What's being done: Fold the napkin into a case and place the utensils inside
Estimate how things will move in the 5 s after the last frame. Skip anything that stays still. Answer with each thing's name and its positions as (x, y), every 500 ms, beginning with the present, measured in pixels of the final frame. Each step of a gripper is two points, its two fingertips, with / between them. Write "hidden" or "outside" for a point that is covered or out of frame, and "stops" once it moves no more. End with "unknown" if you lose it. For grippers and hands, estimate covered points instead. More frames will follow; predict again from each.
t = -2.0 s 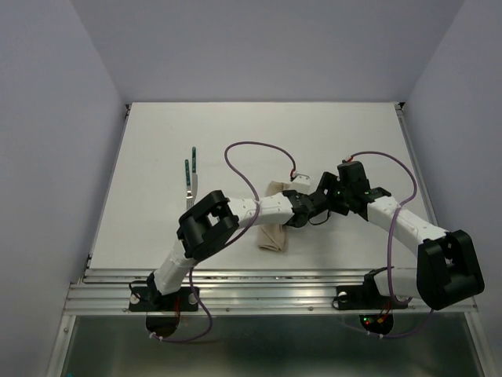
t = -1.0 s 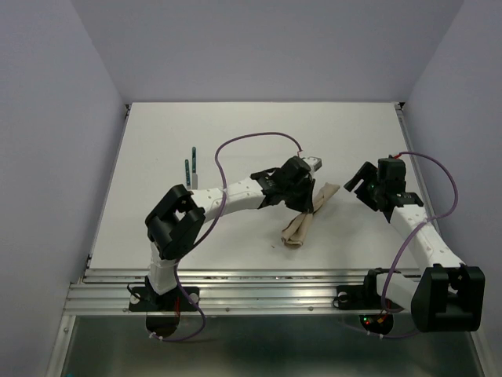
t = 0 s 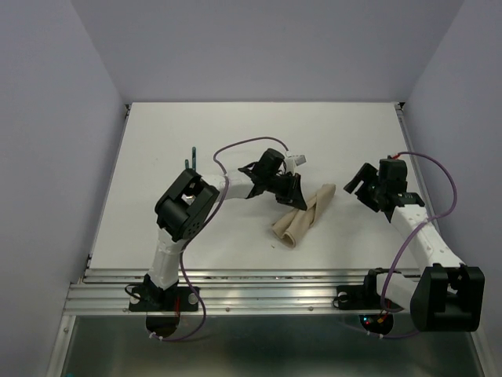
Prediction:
beige cloth napkin: (304, 215) (299, 210) (296, 208) (296, 208) (295, 208) (295, 207) (295, 207) (296, 208) (298, 206) (300, 201) (299, 197)
robot's left gripper: (305, 208)/(306, 208) (284, 200)/(292, 200) (278, 190)/(278, 190) (282, 219)/(282, 219) (279, 214)/(279, 214) (276, 215)/(276, 215) (270, 219)/(270, 219) (268, 223)/(268, 223) (270, 216)/(270, 216) (269, 206)/(269, 206) (268, 200)/(268, 200)
robot's right gripper: (346, 187)/(362, 198) (329, 198)/(337, 202) (317, 195)/(317, 195) (314, 194)/(314, 194) (313, 189)/(314, 189) (300, 206)/(301, 206) (294, 206)/(294, 206) (278, 231)/(278, 231) (300, 192)/(301, 192) (320, 182)/(321, 182) (319, 175)/(320, 175)

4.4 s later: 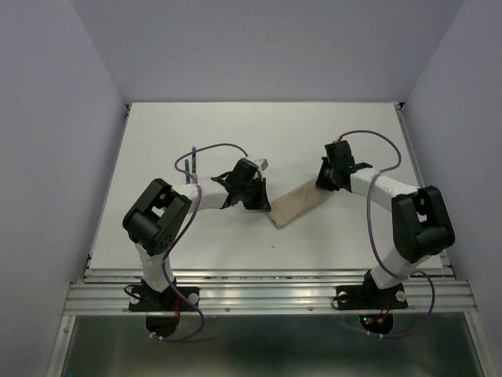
beige cloth napkin: (300, 202) (299, 198) (298, 193) (296, 190) (296, 190) (296, 190) (296, 190) (296, 190) (296, 190) (295, 191) (291, 193)
green-handled knife: (195, 174) (195, 174) (195, 174) (195, 174) (195, 174) (195, 174) (202, 171) (230, 189) (234, 197) (237, 197) (248, 196)
robot's left gripper: (270, 208)/(270, 208) (268, 202)/(268, 202) (258, 191)/(258, 191) (200, 165)/(214, 161) (192, 165)/(203, 161) (191, 165)/(200, 162) (199, 162)/(201, 162) (237, 177)/(239, 178) (233, 185)/(239, 186) (238, 186)/(238, 186) (242, 182)/(242, 182)
robot's right gripper: (318, 184)/(319, 184) (320, 178)/(321, 178) (318, 174)/(319, 175) (314, 161)/(328, 167) (313, 169)/(327, 175) (312, 169)/(326, 175) (313, 171)/(327, 177) (321, 173)/(337, 180) (333, 168)/(346, 176) (327, 170)/(330, 172) (312, 167)/(315, 168)

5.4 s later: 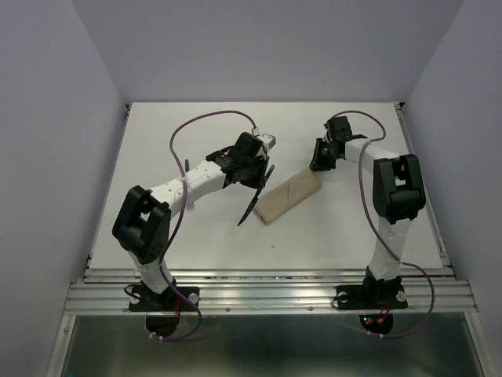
beige cloth napkin: (288, 196) (283, 199) (278, 202) (278, 202) (278, 202) (278, 202) (277, 204) (277, 206) (279, 208) stops
green-handled knife: (256, 196) (256, 205) (256, 215) (256, 215) (255, 216) (255, 218) (262, 218) (269, 218) (273, 218) stops
robot's left gripper: (263, 185)/(263, 185) (266, 199)/(266, 199) (266, 206)/(266, 206) (267, 207)/(267, 207) (266, 209)/(266, 209) (265, 212)/(265, 212) (273, 213)/(273, 213) (279, 211)/(279, 211) (284, 210)/(284, 210) (279, 209)/(287, 213) (276, 212)/(283, 217)
robot's right gripper: (308, 169)/(311, 170) (299, 172)/(302, 173) (297, 172)/(300, 173) stops

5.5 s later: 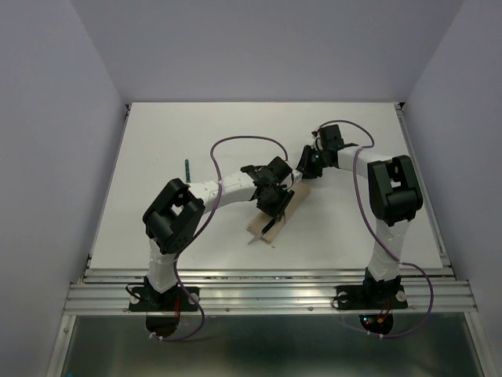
robot's left gripper: (273, 215)/(281, 220) (275, 217)/(280, 221) (274, 218)/(281, 222) (274, 216)/(282, 222) (277, 218)/(281, 220) (274, 218)/(281, 222) (275, 220)/(279, 223) (279, 223)/(279, 223) (278, 221)/(282, 223) (273, 221)/(277, 223) (269, 226)/(271, 227)
robot's right gripper: (294, 176)/(297, 177) (294, 176)/(297, 177) (307, 180)/(311, 181) (305, 181)/(309, 182) (304, 181)/(308, 182) (304, 181)/(308, 183) (303, 181)/(307, 183) (302, 182)/(306, 183) (301, 182)/(305, 183) (301, 182)/(305, 184) (303, 188)/(307, 189)

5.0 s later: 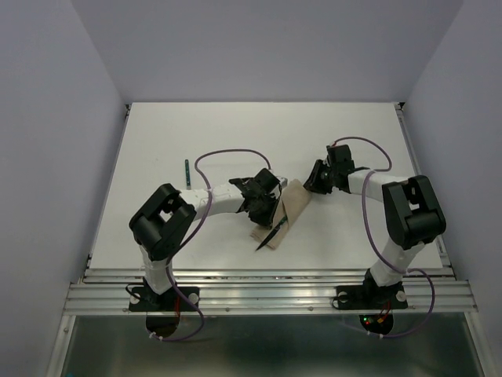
green-handled knife: (277, 227) (269, 223) (267, 222) (267, 222) (268, 223) (269, 225) stops
robot's left gripper: (269, 226)/(271, 226) (261, 212)/(268, 215) (265, 211)/(273, 216) (270, 215)/(277, 220) (274, 218)/(277, 221) (275, 220)/(276, 221) (279, 219)/(281, 220) (278, 217)/(283, 221) (275, 211)/(284, 219) (263, 227)/(271, 233) (261, 231)/(266, 235)
robot's right gripper: (303, 188)/(307, 190) (316, 193)/(323, 196) (310, 203)/(320, 210) (305, 198)/(313, 204) (305, 198)/(312, 204) (306, 201)/(309, 203) (304, 200)/(307, 202) stops

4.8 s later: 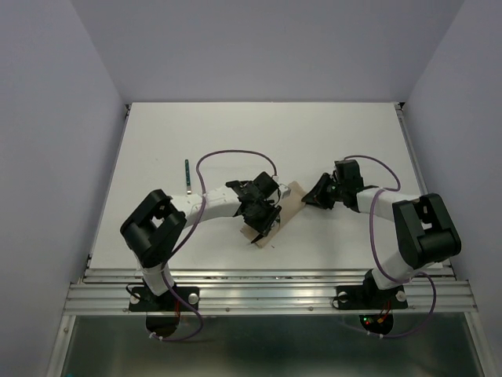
green-handled fork: (188, 185) (188, 185) (188, 185) (188, 185) (188, 185) (188, 185) (188, 185) (188, 185) (189, 185) (196, 184) (226, 190)
robot's left gripper: (261, 230)/(268, 234) (261, 232)/(267, 236) (263, 233)/(266, 236) (268, 229)/(271, 231) (273, 225)/(277, 227) (273, 224)/(277, 227) (242, 196)/(251, 199) (178, 185)/(193, 181) (179, 185)/(192, 181) (190, 179)/(190, 179) (231, 169)/(231, 169)
robot's right gripper: (301, 199)/(304, 201) (301, 200)/(304, 201) (301, 199)/(303, 201) (301, 199)/(304, 201) (301, 199)/(304, 201) (301, 199)/(304, 201) (301, 194)/(311, 202) (307, 185)/(323, 194) stops

